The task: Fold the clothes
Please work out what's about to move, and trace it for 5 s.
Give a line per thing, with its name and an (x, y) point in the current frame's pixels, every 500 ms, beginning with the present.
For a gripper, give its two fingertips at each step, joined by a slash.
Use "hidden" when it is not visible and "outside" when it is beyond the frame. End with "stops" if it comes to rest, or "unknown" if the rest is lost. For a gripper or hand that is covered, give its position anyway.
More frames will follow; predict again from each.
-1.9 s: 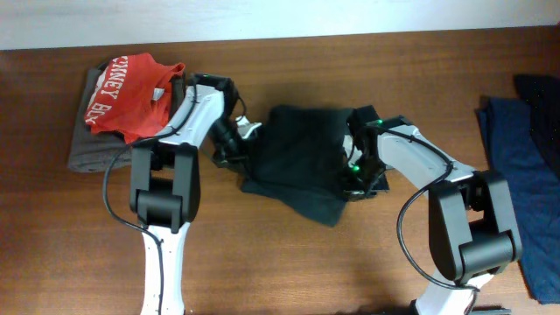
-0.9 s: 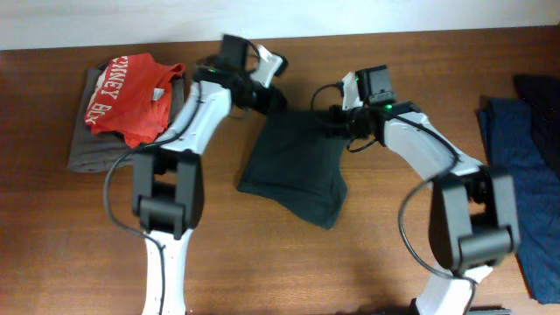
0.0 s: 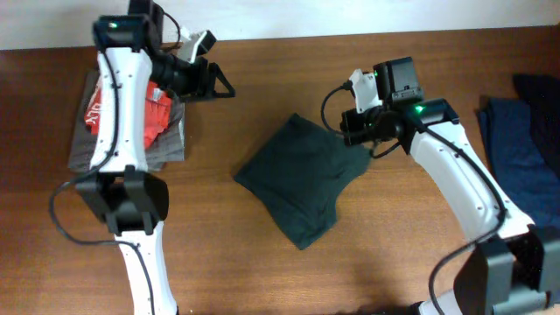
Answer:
dark folded garment: (299, 178) (303, 180) (320, 189) (320, 189) (329, 186) (339, 184) (339, 184) (321, 158) (258, 98) (156, 48) (122, 81)
robot's left gripper: (217, 96)/(234, 92) (188, 81)/(212, 85) (213, 161)/(239, 157) (260, 200)/(290, 188) (292, 186)/(309, 174) (309, 181)/(329, 170) (315, 177)/(330, 170) (327, 177)/(327, 177) (246, 55)/(246, 54) (104, 25)/(105, 23) (121, 96)/(121, 93)
robot's right gripper: (342, 125)/(342, 125) (343, 164)/(343, 164) (349, 192)/(349, 192) (346, 182)/(346, 182) (347, 181)/(347, 181) (348, 183)/(348, 183) (351, 187)/(351, 187) (357, 196)/(357, 196) (387, 157)/(387, 157) (389, 165)/(389, 165) (390, 170)/(390, 170)

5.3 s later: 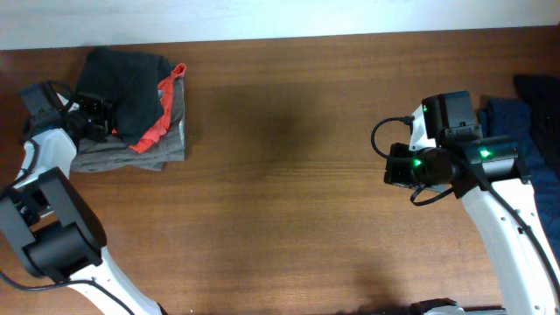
robot's left gripper: (121, 111)/(121, 104) (65, 100)/(85, 66) (116, 119)/(154, 120) (147, 116)/(206, 139) (151, 114)/(209, 137) (151, 114)/(209, 137) (151, 114)/(209, 137) (151, 114)/(209, 137) (151, 115)/(209, 137) (91, 136)/(158, 145) (153, 184)/(202, 194)
robot's right gripper: (390, 171)/(390, 171) (390, 171)/(391, 171) (393, 151)/(399, 152) (420, 175)/(477, 168) (421, 179)/(478, 172) (439, 173)/(498, 172) (392, 194)/(436, 192) (388, 191)/(430, 189) stops

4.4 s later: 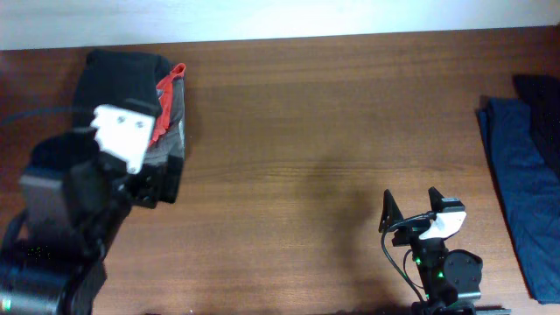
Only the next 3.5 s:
robot's left gripper: (105, 130)/(171, 145) (144, 176)/(195, 186) (159, 196)/(207, 206) stops

